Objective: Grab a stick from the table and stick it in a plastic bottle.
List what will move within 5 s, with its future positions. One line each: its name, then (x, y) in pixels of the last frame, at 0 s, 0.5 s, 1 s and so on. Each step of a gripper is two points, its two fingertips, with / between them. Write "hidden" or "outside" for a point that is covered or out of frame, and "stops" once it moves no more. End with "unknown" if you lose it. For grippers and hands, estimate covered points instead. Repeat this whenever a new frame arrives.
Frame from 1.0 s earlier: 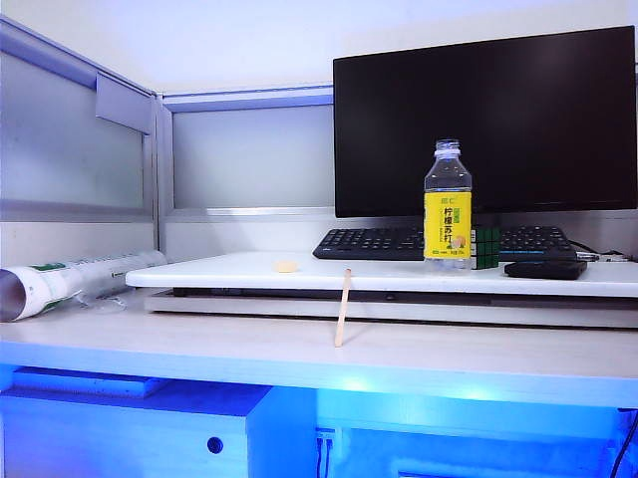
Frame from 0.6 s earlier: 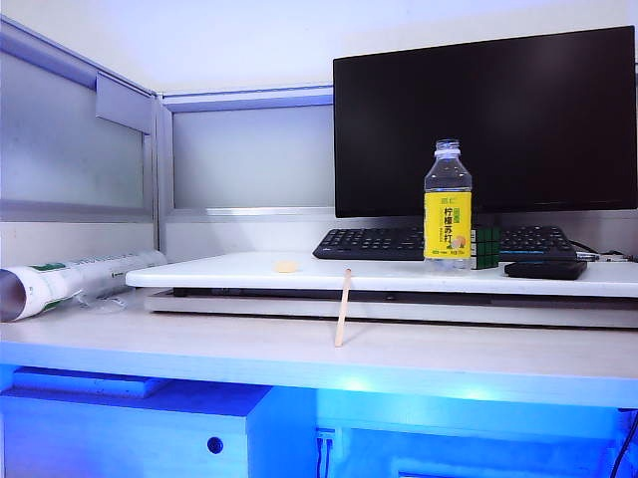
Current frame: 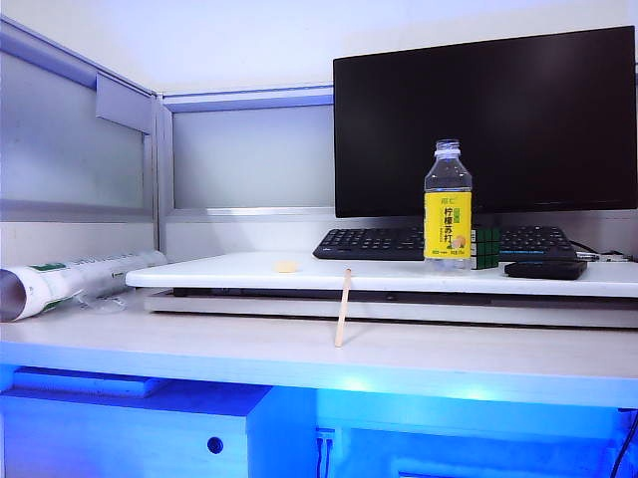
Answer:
wooden stick: (343, 308) (343, 308) (343, 308) (343, 308) (343, 308) (343, 308) (333, 289) (332, 195) (347, 57) (390, 53) (420, 72)
robot's left gripper: outside outside outside outside outside outside outside outside (2, 193)/(2, 193) (2, 122)/(2, 122) (1, 103)/(1, 103)
robot's right gripper: outside outside (598, 53)/outside (467, 99)/(528, 167) (347, 222)/(399, 270) (307, 266)/(352, 308) (322, 303)/(323, 303) (317, 227)/(318, 228) (336, 45)/(336, 46) (383, 49)/(383, 50) (410, 65)/(411, 65)

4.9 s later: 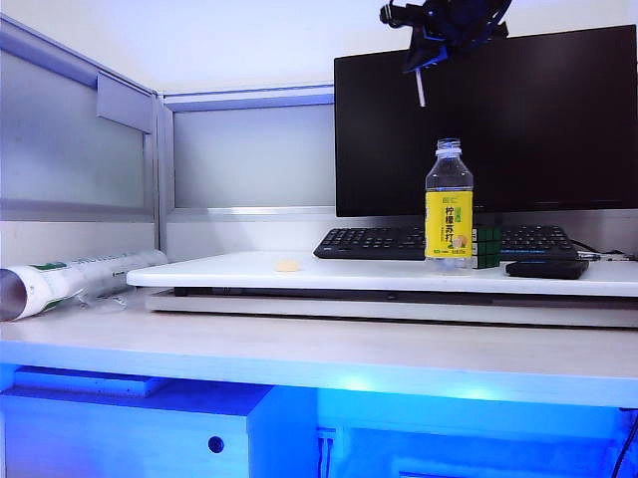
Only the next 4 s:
wooden stick: (417, 68) (433, 86) (443, 103) (446, 114) (453, 206) (447, 216) (444, 221) stops
robot's left gripper: (1, 103)/(1, 103) (0, 93)/(0, 93) (0, 93)/(0, 93) (0, 93)/(0, 93) (0, 93)/(0, 93) outside outside outside outside
robot's right gripper: (406, 64)/(407, 64) (424, 80)/(424, 80) (433, 104)/(434, 104) (438, 114)/(439, 114) (423, 116)/(444, 118) (455, 14)/(456, 14) outside outside outside

